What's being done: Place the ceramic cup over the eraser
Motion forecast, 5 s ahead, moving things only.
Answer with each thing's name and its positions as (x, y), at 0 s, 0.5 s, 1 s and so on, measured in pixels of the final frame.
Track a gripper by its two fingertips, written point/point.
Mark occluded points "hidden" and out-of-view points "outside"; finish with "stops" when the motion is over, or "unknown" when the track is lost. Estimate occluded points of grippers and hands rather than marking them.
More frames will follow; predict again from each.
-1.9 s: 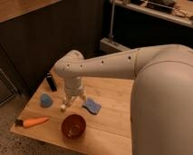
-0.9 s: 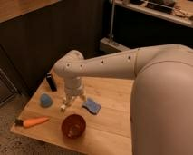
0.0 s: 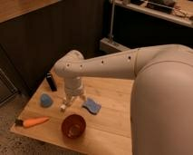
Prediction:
robot's right gripper: (67, 102)/(86, 100) (67, 102)/(86, 100) (67, 102)/(86, 100) (67, 102)/(86, 100) (67, 102)/(86, 100) (67, 102)/(86, 100) (59, 100)/(78, 95) (45, 100)/(63, 93) (35, 102)/(53, 94) (36, 99)/(52, 92) (34, 101)/(50, 94)

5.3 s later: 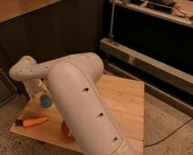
blue ceramic cup: (46, 100) (46, 100) (46, 100) (46, 100) (46, 100) (45, 101) (45, 101) (39, 99) hidden hidden (28, 67)
robot's right gripper: (32, 101)/(48, 93) (33, 100)/(49, 92) (34, 100)/(50, 92) (35, 101)/(51, 93) (35, 103)/(50, 95) (37, 102)/(47, 96) (41, 99)/(43, 98) (38, 96)/(39, 95) (32, 89)/(33, 89) (30, 78)/(31, 78) (32, 67)/(33, 66)

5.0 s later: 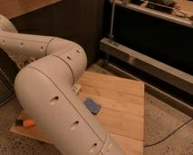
blue ceramic cup: (28, 67) (37, 63) (44, 65) (45, 67) (45, 69) (45, 70) (46, 70) (46, 71) (47, 72) stops
robot's right gripper: (32, 67)/(33, 66) (40, 61)/(41, 61) (47, 64)/(48, 63) (48, 67)/(49, 66) (46, 68)/(48, 68) (46, 68)/(47, 68) (47, 69)/(49, 68) (49, 69)/(50, 69) (45, 73)/(54, 69) (41, 75)/(58, 67) (39, 75)/(57, 67)

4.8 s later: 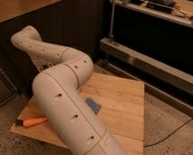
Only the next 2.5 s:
blue ceramic cup: (47, 73) hidden hidden hidden (49, 78) (49, 78)
robot's right gripper: (39, 75)/(57, 67) (40, 76)/(57, 67) (40, 76)/(57, 67) (36, 71)/(56, 64) (44, 68)/(64, 63) (53, 70)/(73, 65)

